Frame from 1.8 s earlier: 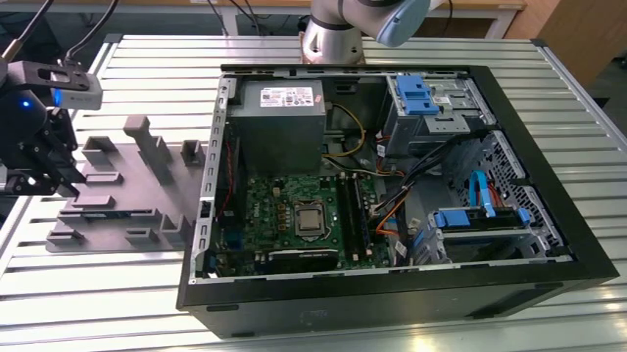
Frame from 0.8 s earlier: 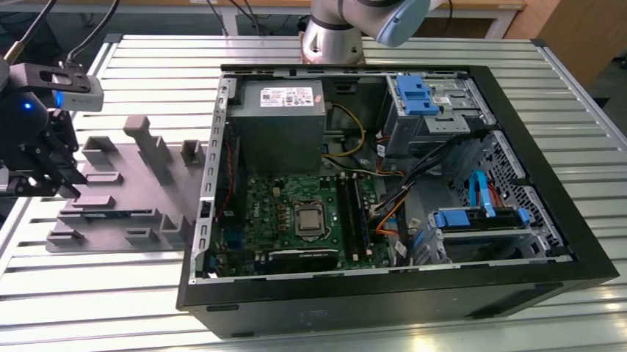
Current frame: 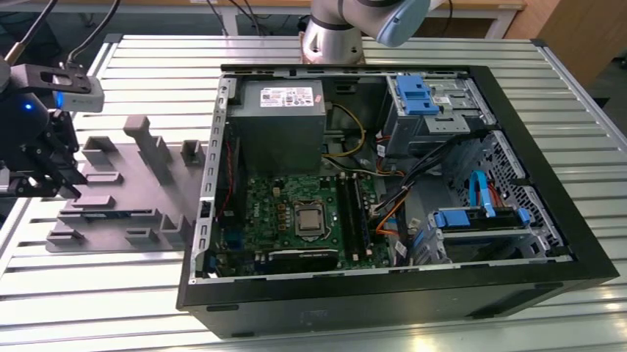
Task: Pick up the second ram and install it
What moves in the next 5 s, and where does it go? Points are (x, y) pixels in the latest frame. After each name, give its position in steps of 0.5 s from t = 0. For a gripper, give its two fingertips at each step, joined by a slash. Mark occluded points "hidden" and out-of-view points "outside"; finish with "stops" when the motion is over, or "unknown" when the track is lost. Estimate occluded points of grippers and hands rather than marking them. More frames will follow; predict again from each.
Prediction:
gripper: (83, 187)/(77, 199) (84, 188)/(78, 200) (85, 189)/(79, 201) (85, 189)/(80, 202) (86, 190)/(81, 202) (86, 190)/(81, 202) (87, 191)/(81, 203) (89, 193)/(84, 205) (91, 195)/(86, 207) stops

